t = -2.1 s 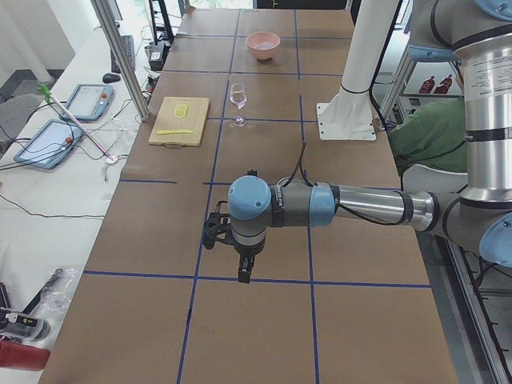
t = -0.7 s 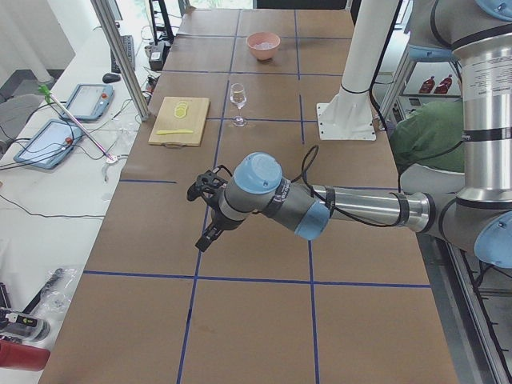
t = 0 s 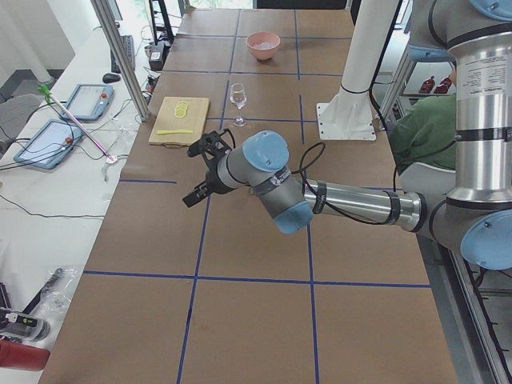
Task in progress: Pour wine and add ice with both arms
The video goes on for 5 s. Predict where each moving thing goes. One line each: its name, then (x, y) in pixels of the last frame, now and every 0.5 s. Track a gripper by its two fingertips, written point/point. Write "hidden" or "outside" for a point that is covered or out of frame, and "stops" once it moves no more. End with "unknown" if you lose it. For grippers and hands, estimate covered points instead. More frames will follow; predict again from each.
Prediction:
robot's left gripper: (187, 199)/(210, 182) (196, 158)/(214, 140) (209, 153)/(221, 135) (230, 164)/(237, 146) (239, 173)/(244, 156) (247, 177)/(252, 161) (251, 181)/(255, 165) (253, 187)/(257, 171) (253, 189)/(256, 174) stops

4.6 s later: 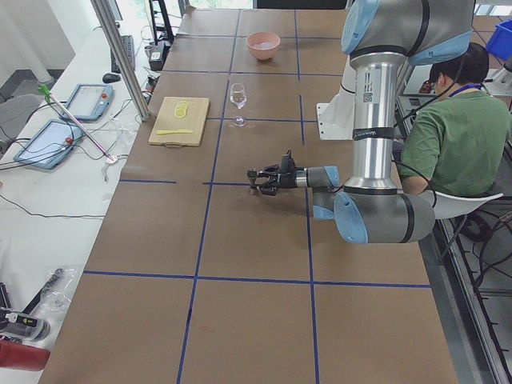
steel jigger: (253, 182) (253, 182) (253, 182) (253, 182) (253, 182) (253, 181) (252, 181) (252, 181) (251, 178) (250, 174) (251, 159)
robot's left gripper: (251, 187)/(254, 176) (251, 187)/(254, 176) (249, 188)/(251, 177) (247, 190)/(249, 179) (247, 189)/(249, 179) (248, 187)/(250, 178) (248, 185)/(249, 180) (248, 184)/(249, 180) (248, 183)/(248, 180) (246, 180)/(247, 176) (246, 163)/(248, 160)

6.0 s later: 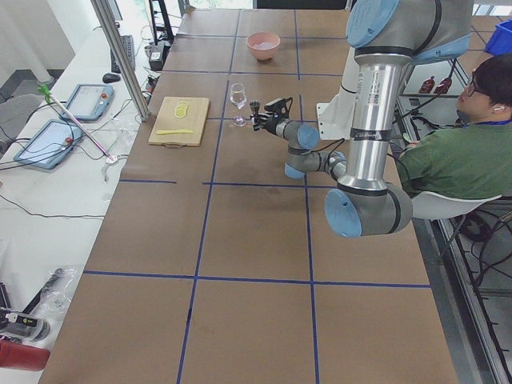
steel jigger: (255, 115) (250, 108) (245, 100) (239, 93) (238, 92) (237, 90) (236, 89) stops
robot's left gripper: (251, 117)/(255, 116) (240, 107)/(244, 105) (236, 99)/(240, 98) (238, 97)/(241, 96) (237, 95)/(241, 94) (236, 96)/(240, 95) (232, 95)/(236, 95) (230, 95)/(234, 95) (228, 94)/(232, 95) (230, 94)/(233, 95) (233, 94)/(237, 95)

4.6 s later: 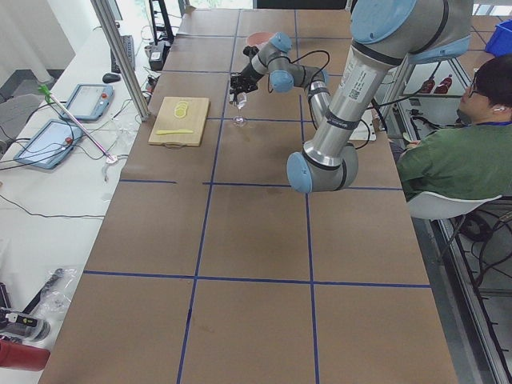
steel jigger: (234, 88) (234, 87) (235, 86) (235, 85) (234, 84) (234, 83) (235, 83) (237, 95) (240, 113) (244, 131) (248, 148)
robot's left gripper: (231, 94)/(234, 96) (233, 94)/(237, 95) (232, 92)/(236, 95) (231, 89)/(235, 92) (231, 90)/(234, 92) (230, 88)/(234, 91) (230, 85)/(234, 88) (231, 93)/(235, 95) (235, 111)/(238, 111) (235, 141)/(238, 139) (241, 160)/(243, 157)

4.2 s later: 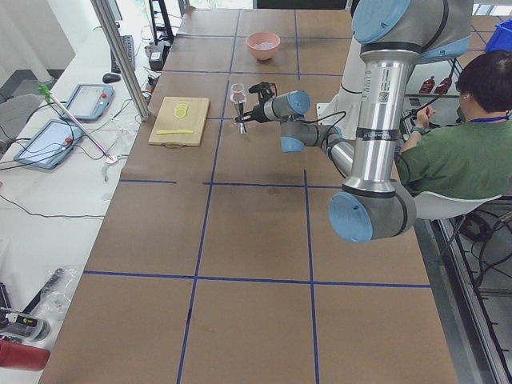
steel jigger: (241, 118) (245, 136) (249, 154) (253, 169) (252, 175) (252, 180) stops
robot's left gripper: (236, 121)/(240, 120) (235, 148)/(238, 145) (245, 164)/(247, 160) (250, 175)/(251, 171) (250, 181)/(251, 177) (248, 184)/(250, 181) stops

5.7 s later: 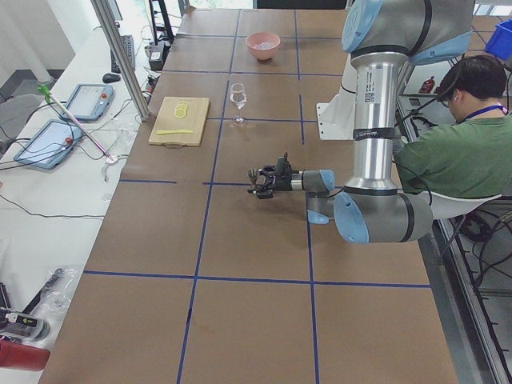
robot's left gripper: (248, 190)/(252, 175) (248, 184)/(253, 167) (248, 163)/(255, 146) (231, 152)/(243, 138) (196, 168)/(214, 158) (168, 191)/(189, 183) (166, 244)/(186, 228) (213, 276)/(223, 249) (233, 284)/(241, 256) (232, 282)/(240, 254) (230, 281)/(238, 253)
robot's right gripper: outside outside outside outside outside outside outside outside (262, 2)/outside (262, 19)/(263, 13) (261, 34)/(262, 27)

